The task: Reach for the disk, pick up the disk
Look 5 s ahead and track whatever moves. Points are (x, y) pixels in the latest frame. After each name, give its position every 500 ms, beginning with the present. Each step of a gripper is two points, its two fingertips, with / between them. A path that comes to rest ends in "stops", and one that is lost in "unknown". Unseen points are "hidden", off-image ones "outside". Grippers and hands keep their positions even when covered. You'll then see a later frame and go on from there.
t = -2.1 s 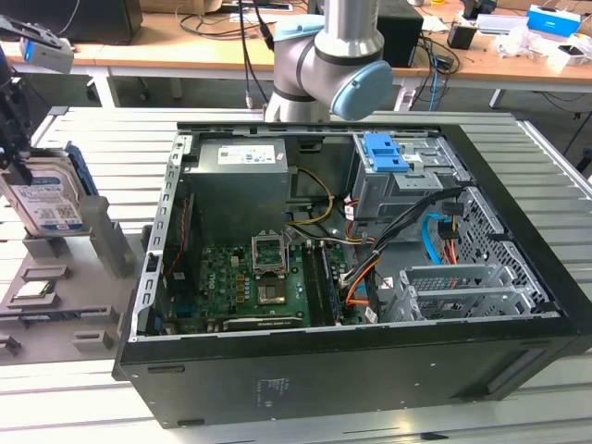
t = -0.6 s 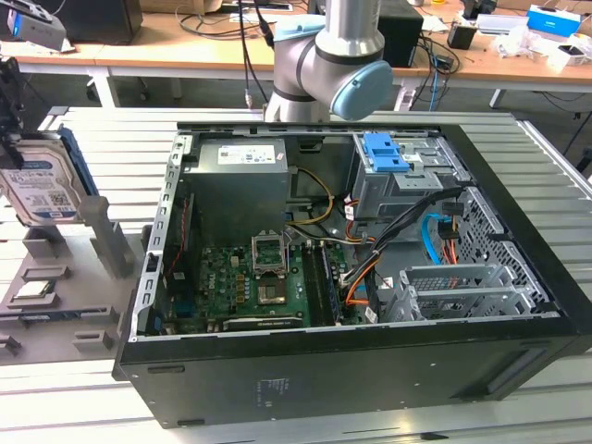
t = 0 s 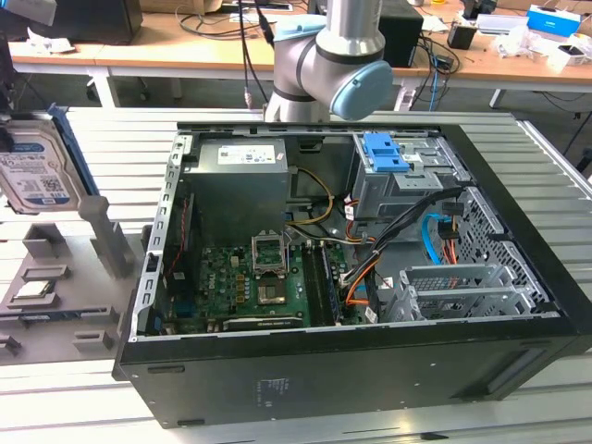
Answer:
hard disk in blue caddy: (39, 165) (36, 158) (33, 152) (31, 147) (28, 141) (26, 135) (23, 128) (18, 115) (14, 106) (11, 98) (9, 91)
gripper: (4, 150)/(11, 142) (2, 143)/(8, 136) (1, 137)/(6, 130) (0, 131)/(4, 124) outside outside outside outside outside outside outside

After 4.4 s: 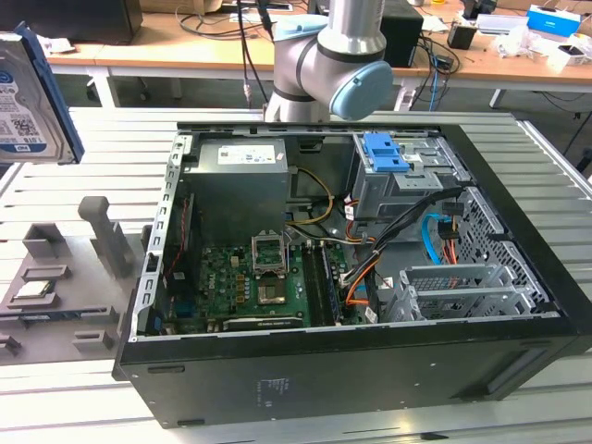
hard disk in blue caddy: (11, 99) (9, 92) (7, 86) (6, 80) (4, 69) (3, 58) (2, 50) (1, 45) (1, 42) (4, 42) (14, 42)

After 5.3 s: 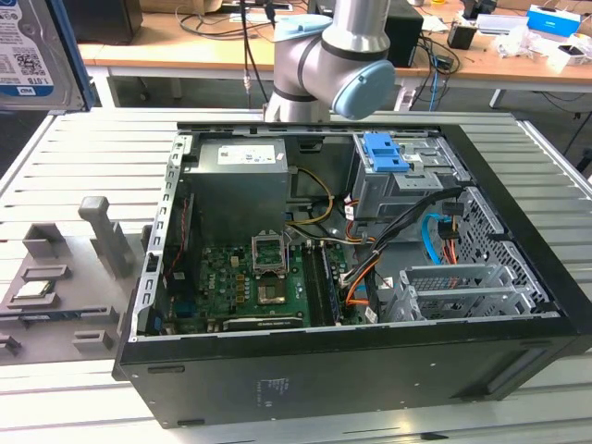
hard disk in blue caddy: (20, 42) (42, 42) (64, 43) (84, 43) (105, 43) (122, 43) (138, 43) (154, 43) (171, 43) (191, 43) (207, 43)
gripper: outside outside outside outside (79, 6)/(86, 1) (89, 6)/(97, 1) (108, 6)/(114, 1) (125, 7)/(132, 1) (144, 7)/(150, 2) (167, 7)/(172, 2) (185, 8)/(189, 2)

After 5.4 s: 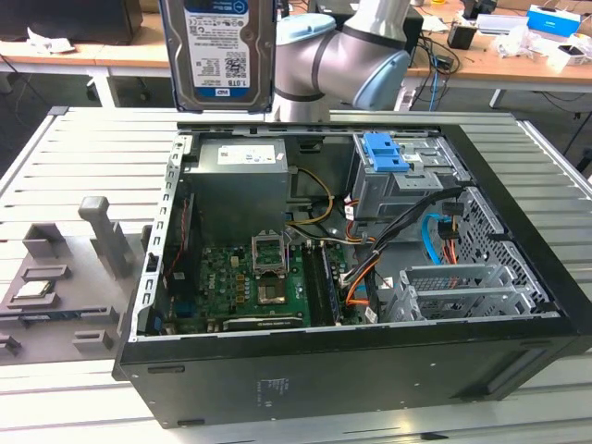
hard disk in blue caddy: (219, 43) (240, 43) (269, 43) (294, 43) (316, 43) (336, 44) (356, 45) (373, 45) (378, 49) (380, 54) (381, 61)
gripper: (198, 8)/(202, 2) (221, 9)/(224, 3) (253, 9)/(254, 3) (279, 10)/(280, 3) (302, 10)/(302, 4) (324, 11)/(323, 4) (345, 12)/(343, 5) (364, 13)/(362, 5) (370, 17)/(368, 9) (373, 23)/(370, 16) (373, 31)/(370, 23)

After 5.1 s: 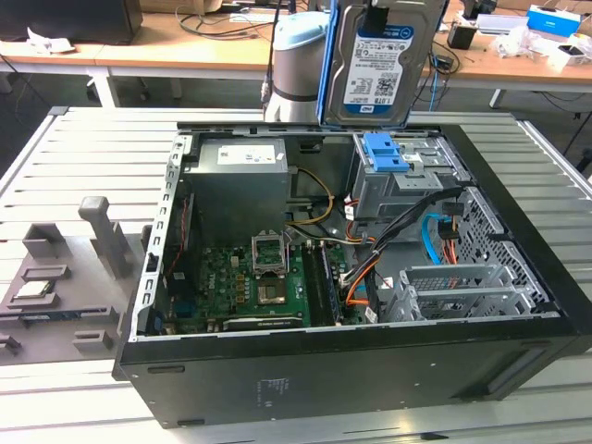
hard disk in blue caddy: (381, 62) (383, 65) (385, 68) (387, 71) (388, 75) (384, 77) (382, 80) (383, 82) (384, 84) (385, 87) (386, 89)
gripper: (373, 32)/(370, 24) (375, 36)/(372, 27) (377, 39)/(373, 30) (379, 42)/(375, 34) (379, 45)/(376, 37) (375, 48)/(372, 40) (373, 51)/(370, 42) (374, 53)/(371, 44) (375, 55)/(372, 46) (376, 58)/(373, 49) (377, 60)/(374, 51)

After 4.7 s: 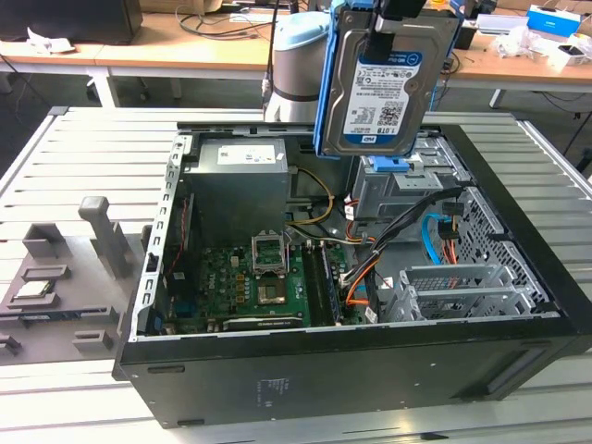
hard disk in blue caddy: (386, 88) (386, 90) (387, 92) (389, 94) (390, 96) (392, 99) (395, 104) (398, 110) (401, 115) (404, 120) (408, 127)
gripper: (376, 59)/(374, 50) (377, 61)/(374, 52) (378, 63)/(375, 54) (380, 66)/(376, 56) (381, 69)/(378, 59) (383, 72)/(379, 61) (385, 77)/(382, 67) (389, 83)/(385, 73) (392, 89)/(388, 78) (395, 94)/(391, 83) (399, 102)/(395, 90)

